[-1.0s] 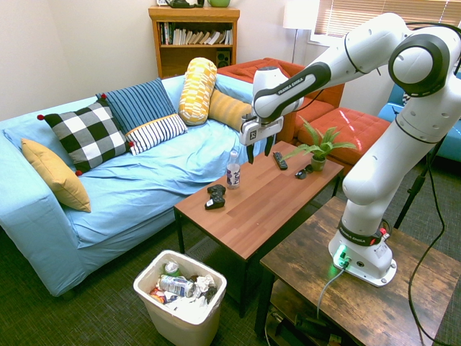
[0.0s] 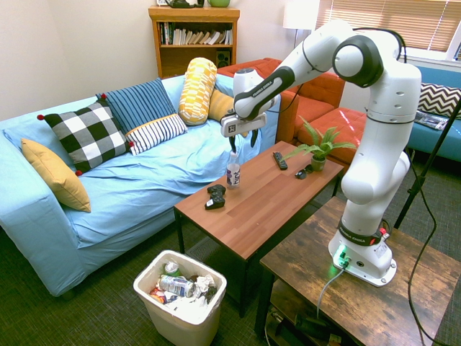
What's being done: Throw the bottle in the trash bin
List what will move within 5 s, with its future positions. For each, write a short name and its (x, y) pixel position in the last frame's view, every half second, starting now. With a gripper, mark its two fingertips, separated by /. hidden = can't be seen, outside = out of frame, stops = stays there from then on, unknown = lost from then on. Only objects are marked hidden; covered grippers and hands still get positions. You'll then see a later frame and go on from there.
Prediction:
clear plastic bottle with purple label: (233, 171) (233, 171) (233, 171) (233, 171) (232, 165) (212, 160) (181, 163) (170, 204) (175, 235) (175, 241) (171, 249)
robot gripper: (235, 154)/(252, 147) (229, 160)/(245, 154) (228, 160)/(244, 155) (230, 160)/(241, 157) (229, 154)/(237, 152) (210, 150)/(218, 147) (179, 154)/(187, 150) (166, 195)/(175, 189) (171, 228)/(179, 221) (170, 232)/(180, 224) (168, 233)/(180, 222)

